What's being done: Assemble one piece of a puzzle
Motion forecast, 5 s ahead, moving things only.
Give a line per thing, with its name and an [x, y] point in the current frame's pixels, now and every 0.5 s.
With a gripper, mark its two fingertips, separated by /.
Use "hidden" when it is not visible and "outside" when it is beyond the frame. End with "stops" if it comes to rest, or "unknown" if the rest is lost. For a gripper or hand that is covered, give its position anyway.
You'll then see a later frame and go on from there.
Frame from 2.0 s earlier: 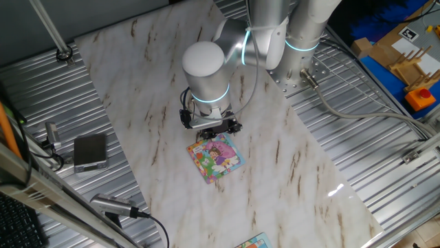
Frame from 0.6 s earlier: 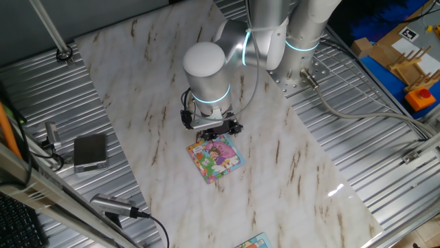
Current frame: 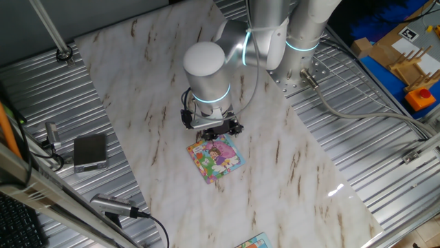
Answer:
gripper: [235, 136]/[214, 142] [236, 137]/[214, 143] [236, 137]/[215, 143] [236, 138]/[215, 144] [236, 137]/[214, 143] [239, 141]/[217, 146] [244, 141]/[221, 146] [246, 142]/[224, 146] stops

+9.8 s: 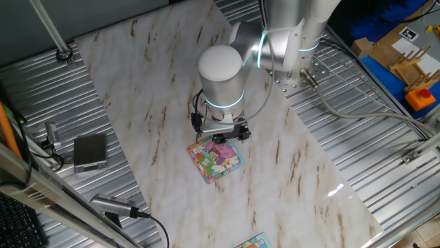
gripper: [243, 142]/[223, 145] [239, 145]/[222, 148] [238, 146]/[221, 149] [237, 147]/[220, 150] [237, 148]/[220, 151] [237, 147]/[220, 150] [236, 146]/[220, 149] [236, 145]/[220, 149] [236, 145]/[220, 148] [236, 153]/[219, 155] [237, 155]/[220, 158]

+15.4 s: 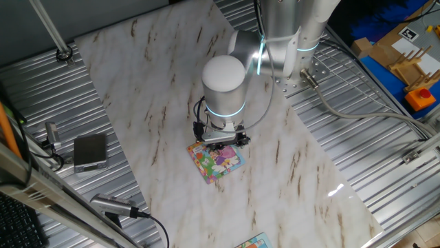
gripper: [241, 148]/[219, 152] [242, 149]/[219, 153] [242, 150]/[220, 154] [242, 149]/[220, 153] [236, 146]/[220, 149] [232, 146]/[215, 149] [230, 143]/[214, 147] [231, 144]/[215, 147] stops

